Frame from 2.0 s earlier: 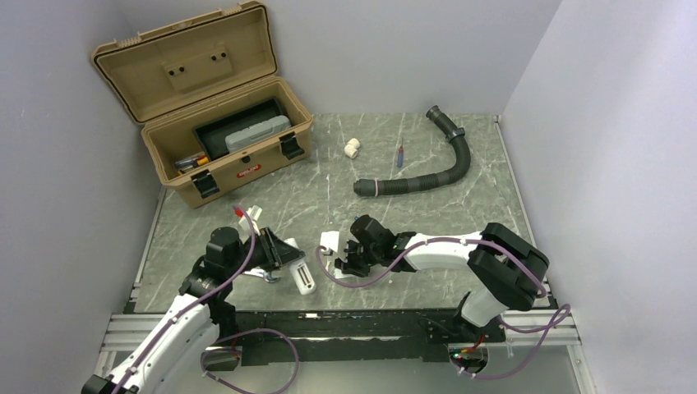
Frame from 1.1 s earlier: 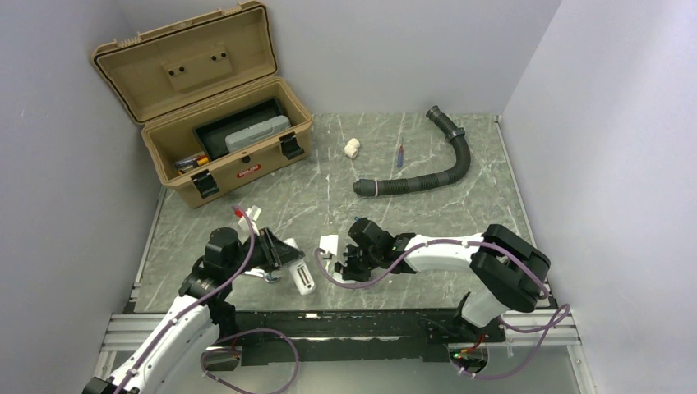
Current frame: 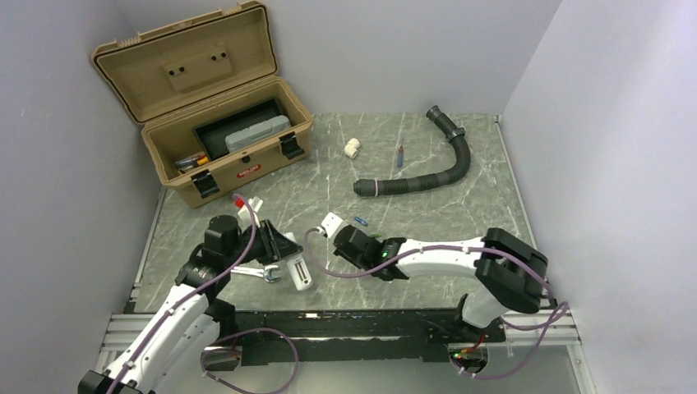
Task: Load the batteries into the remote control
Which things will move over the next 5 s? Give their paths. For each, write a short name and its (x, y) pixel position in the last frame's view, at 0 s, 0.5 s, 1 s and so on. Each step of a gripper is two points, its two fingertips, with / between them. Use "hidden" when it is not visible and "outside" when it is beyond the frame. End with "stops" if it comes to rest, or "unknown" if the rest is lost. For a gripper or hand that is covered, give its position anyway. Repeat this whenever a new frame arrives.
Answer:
white remote control: (296, 262) (291, 263) (288, 266) (288, 267) (292, 262) (298, 254) (298, 249) (293, 240) (297, 241) stops
blue battery: (360, 221) (360, 221) (360, 221) (360, 221) (360, 221) (360, 221) (360, 221) hidden hidden (350, 229) (353, 267)
robot's left gripper: (297, 248)/(301, 247) (292, 250)/(297, 249) (289, 252)/(293, 252) (287, 255)/(292, 254) (295, 250)/(299, 250) (300, 240)/(303, 241) (299, 236)/(302, 236) (291, 224)/(294, 223) (295, 229)/(299, 227) stops
robot's right gripper: (354, 246)/(354, 246) (352, 244)/(352, 244) (345, 253)/(348, 249) (336, 251)/(347, 242) (370, 216)/(386, 210) (360, 222)/(373, 213) (360, 223)/(369, 216) (357, 220)/(358, 219) (354, 223)/(354, 222) (349, 232)/(350, 231) (357, 272)/(357, 271)

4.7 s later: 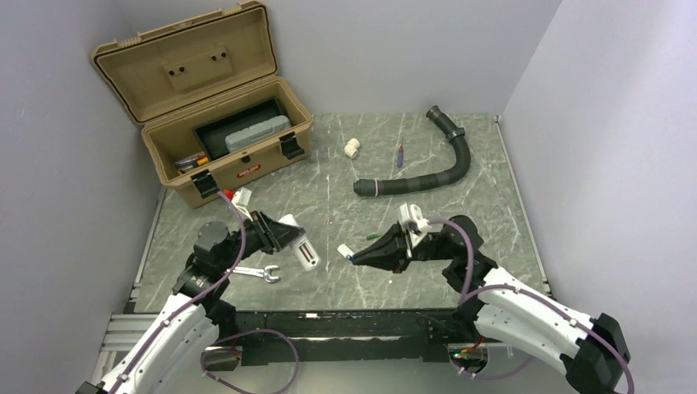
blue battery: (352, 259) (355, 274) (355, 271) (349, 248) (343, 232) (329, 236) (316, 240) (311, 238) (309, 238) (309, 241) (311, 244)
robot's right gripper: (353, 259)/(353, 258) (357, 274)/(357, 273) (357, 273)/(357, 272) (352, 250)/(352, 250) (348, 227)/(348, 227) (329, 233)/(330, 232) (317, 241)/(317, 240) (312, 240)/(312, 239) stops

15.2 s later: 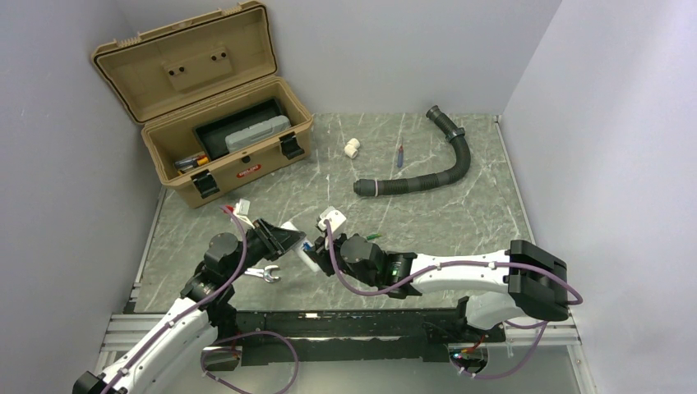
white remote control: (301, 246) (301, 247) (301, 247) (301, 247) (301, 248) (301, 248) (302, 248) (306, 251) (311, 255) (311, 259) (311, 264)
blue battery: (308, 248) (309, 249) (309, 250) (311, 251) (311, 251) (312, 251) (313, 251) (316, 256) (319, 263) (319, 267) (318, 272)
robot's left gripper: (300, 234)/(303, 233) (300, 234)/(303, 233) (300, 235)/(303, 233) (300, 235)/(303, 234) (301, 236)/(304, 234) (301, 235)/(304, 234) (302, 236)/(305, 234) (303, 236)/(306, 235) (314, 244)/(316, 244) (316, 254)/(319, 254) (314, 256)/(317, 256)
robot's right gripper: (308, 250)/(310, 248) (309, 252)/(312, 249) (309, 251)/(313, 247) (310, 250)/(313, 248) (311, 251)/(312, 249) (309, 252)/(314, 248) (311, 252)/(317, 246) (313, 251)/(323, 241) (318, 251)/(326, 241) (327, 275)/(330, 262) (320, 275)/(325, 262)

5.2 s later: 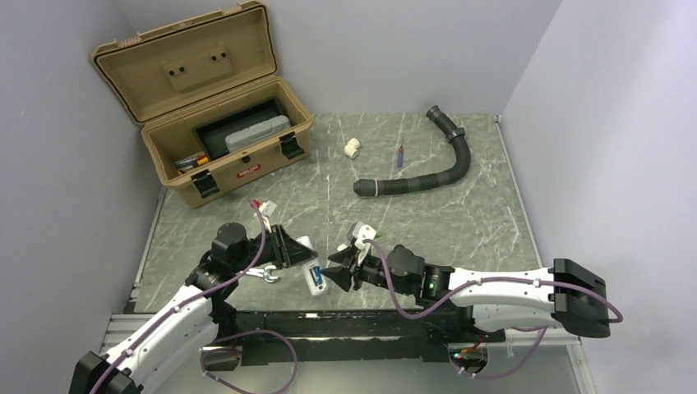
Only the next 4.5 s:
robot's right gripper: (320, 270)/(327, 258) (322, 280)/(327, 265) (318, 282)/(322, 266) (316, 277)/(321, 262) (316, 277)/(319, 263) (315, 278)/(319, 265) stops

